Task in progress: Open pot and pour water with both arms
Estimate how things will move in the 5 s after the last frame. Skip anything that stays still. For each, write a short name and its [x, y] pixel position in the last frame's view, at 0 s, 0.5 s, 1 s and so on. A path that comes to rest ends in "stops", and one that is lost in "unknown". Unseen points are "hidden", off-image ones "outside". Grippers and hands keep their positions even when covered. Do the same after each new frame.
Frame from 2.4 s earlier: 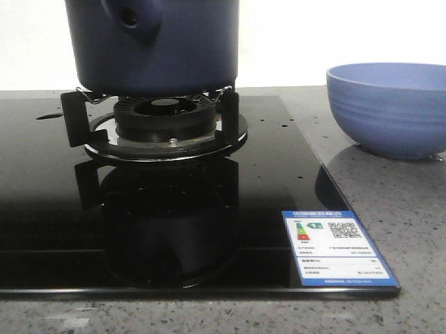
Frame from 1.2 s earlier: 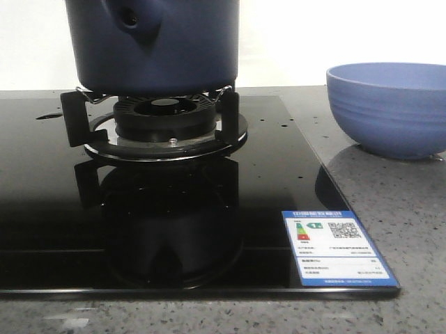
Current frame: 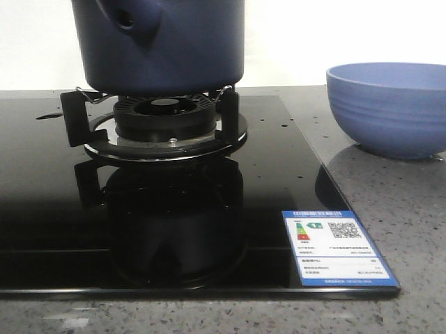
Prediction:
light blue ribbed bowl: [394, 110] [394, 110] [394, 110] [394, 110] [394, 110] [395, 109] [395, 108] [396, 107] [369, 31] hidden hidden

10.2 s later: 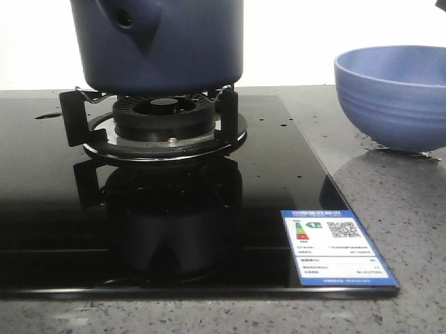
light blue ribbed bowl: [401, 98] [401, 106] [401, 111] stops

